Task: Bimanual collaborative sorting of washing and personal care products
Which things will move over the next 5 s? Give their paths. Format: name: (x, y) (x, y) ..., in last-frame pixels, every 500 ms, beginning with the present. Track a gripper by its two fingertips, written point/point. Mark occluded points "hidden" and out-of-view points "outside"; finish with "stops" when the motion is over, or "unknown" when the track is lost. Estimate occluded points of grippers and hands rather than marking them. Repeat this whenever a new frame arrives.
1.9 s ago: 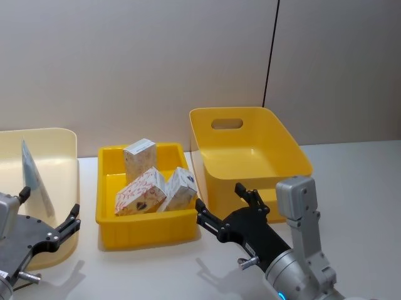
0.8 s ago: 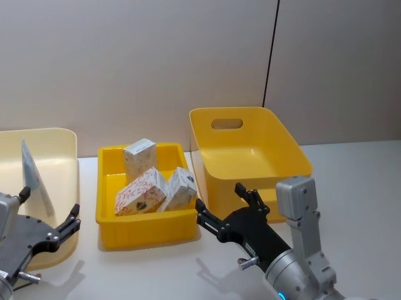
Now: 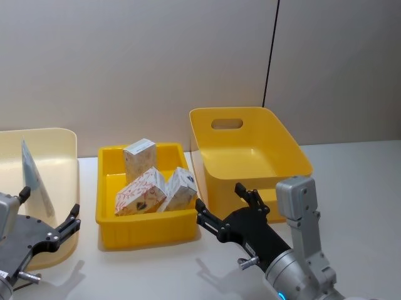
blue and white tube: (37, 182) (37, 182) (37, 182) (37, 182) (37, 182) (37, 183) (39, 181) (40, 172) (49, 152) (70, 143) (102, 153)
robot's left gripper: (25, 186)/(73, 203) (16, 180)/(65, 195) (3, 175)/(52, 185) outside/(42, 178) (3, 170)/(49, 172) (15, 169)/(46, 170) (24, 169)/(38, 170) (27, 159)/(37, 160) (32, 133)/(42, 135) (56, 123)/(65, 127) (97, 133)/(105, 138)

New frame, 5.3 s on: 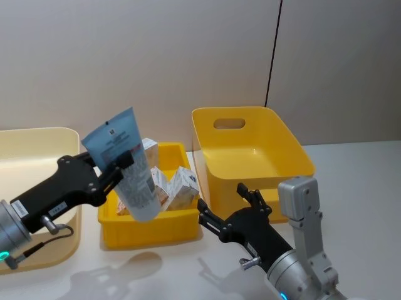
blue and white tube: (124, 164) (134, 170) (135, 172) (135, 173) (135, 174) (135, 174) (135, 174) (135, 174) (135, 174) (135, 174) (139, 173)
robot's left gripper: (117, 144)/(125, 150) (128, 151)/(136, 157) (131, 153)/(139, 159) (132, 153)/(139, 160) (132, 154)/(140, 160) (132, 154)/(140, 160) (132, 154)/(140, 160) (132, 154)/(140, 160) (132, 154)/(140, 160) (131, 151)/(144, 161) (124, 145)/(152, 168)
robot's right gripper: (198, 203)/(236, 187) (198, 204)/(236, 187) (193, 203)/(231, 185) (179, 207)/(214, 183) (166, 216)/(199, 187) (154, 216)/(189, 186) (136, 216)/(171, 184) (123, 213)/(158, 182) (123, 207)/(149, 185) (123, 206)/(145, 186) (126, 204)/(146, 187)

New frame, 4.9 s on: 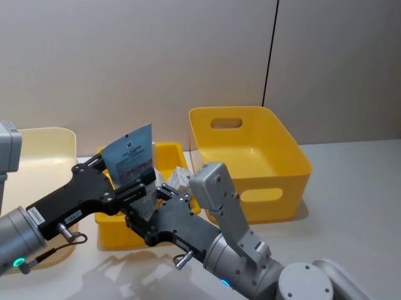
blue and white tube: (134, 175) (161, 167) (221, 139) (251, 123) (261, 115) (269, 110) (263, 120) (259, 139) (255, 159) stops
robot's left gripper: (126, 146)/(151, 166) (122, 144)/(153, 170) (122, 144)/(153, 170) (122, 144)/(153, 170) (122, 144)/(153, 170) (122, 144)/(153, 170) (122, 144)/(153, 170) (122, 144)/(153, 170) (122, 144)/(153, 170) (122, 144)/(153, 170) (111, 152)/(145, 176)
robot's right gripper: (124, 204)/(144, 187) (152, 193)/(170, 179) (205, 166)/(225, 156) (247, 125)/(267, 117) (253, 118)/(273, 113) (250, 134)/(269, 128) (247, 140)/(268, 134) (239, 145)/(276, 134) (239, 145)/(276, 135) (236, 136)/(274, 125) (229, 112)/(268, 101)

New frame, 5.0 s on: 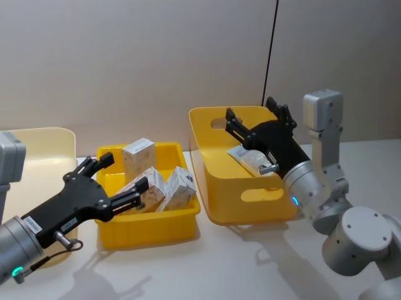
robot's left gripper: (111, 152)/(145, 176) (85, 166)/(124, 187) (56, 177)/(99, 196) (28, 186)/(75, 203) stops
robot's right gripper: (229, 112)/(268, 101) (222, 129)/(261, 116) (207, 174)/(245, 159) (198, 203)/(236, 187) (198, 203)/(236, 187) (192, 205)/(230, 188) (185, 205)/(223, 190) (182, 200)/(220, 191) (170, 198)/(208, 191) (163, 196)/(200, 191) (160, 193)/(198, 188)

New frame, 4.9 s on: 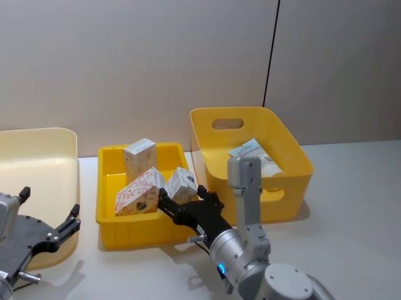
white box with blue logo: (177, 191) (177, 191) (177, 191) (175, 191) (175, 191) (171, 187) (186, 153) (201, 119) (216, 84) (242, 101) (260, 123)
white box with red floral pattern: (141, 194) (141, 194) (141, 194) (138, 195) (132, 199) (128, 205) stops
robot's right gripper: (161, 193)/(198, 189) (160, 191)/(198, 187) (161, 190)/(199, 187) (169, 189)/(192, 188) (172, 189)/(189, 188) (167, 181)/(184, 178) (155, 155)/(173, 149) (165, 105)/(184, 99) (212, 78)/(232, 74) (245, 90)/(264, 87) (254, 113)/(272, 111)

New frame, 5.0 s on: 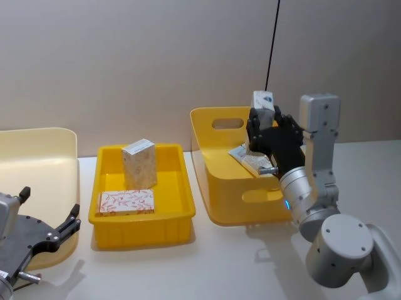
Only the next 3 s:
white box with blue logo: (260, 123) (260, 151) (258, 187) stops
robot's right gripper: (254, 113)/(272, 111) (253, 140)/(271, 138) (244, 151)/(278, 147) (242, 154)/(280, 150) (241, 149)/(280, 145) (238, 136)/(278, 131) (229, 150)/(268, 143)

